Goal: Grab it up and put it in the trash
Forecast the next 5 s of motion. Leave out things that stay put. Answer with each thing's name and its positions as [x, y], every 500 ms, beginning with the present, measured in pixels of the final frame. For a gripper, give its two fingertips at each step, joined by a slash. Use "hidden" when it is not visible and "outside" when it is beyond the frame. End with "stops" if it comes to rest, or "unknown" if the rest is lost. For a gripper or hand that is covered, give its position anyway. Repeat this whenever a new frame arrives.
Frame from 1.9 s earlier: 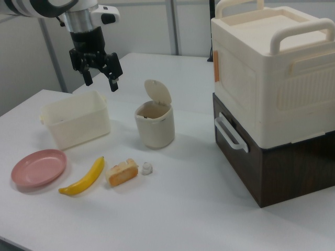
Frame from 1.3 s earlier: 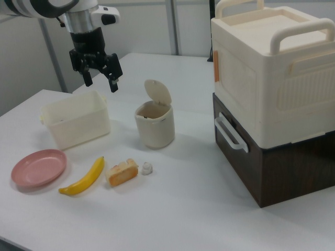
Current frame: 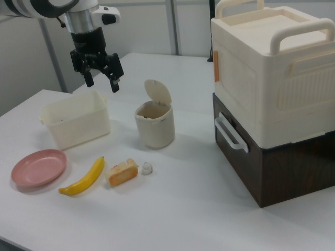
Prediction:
gripper: [115, 90]/[92, 86] [116, 91]/[93, 87] [118, 95]/[95, 90] [130, 111]/[108, 109] [142, 133]/[121, 131] [148, 152]/[128, 150] [158, 159]/[141, 153] [154, 173]/[140, 165] [154, 172]/[140, 165] [154, 177]/[143, 171] [153, 172]/[150, 170]

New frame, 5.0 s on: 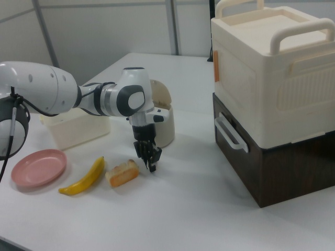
crumpled white paper ball: [149, 165] [146, 129] [150, 107] hidden hidden hidden hidden hidden hidden hidden hidden
gripper: [153, 171]/[150, 170] [149, 133]/[147, 132] [154, 104]/[151, 103] [153, 105]/[151, 103] [160, 107]/[151, 100] [160, 96]/[148, 86] [124, 88]/[106, 84] [131, 89]/[108, 86] [129, 90]/[104, 87] [130, 92]/[103, 90] [129, 95]/[105, 91]

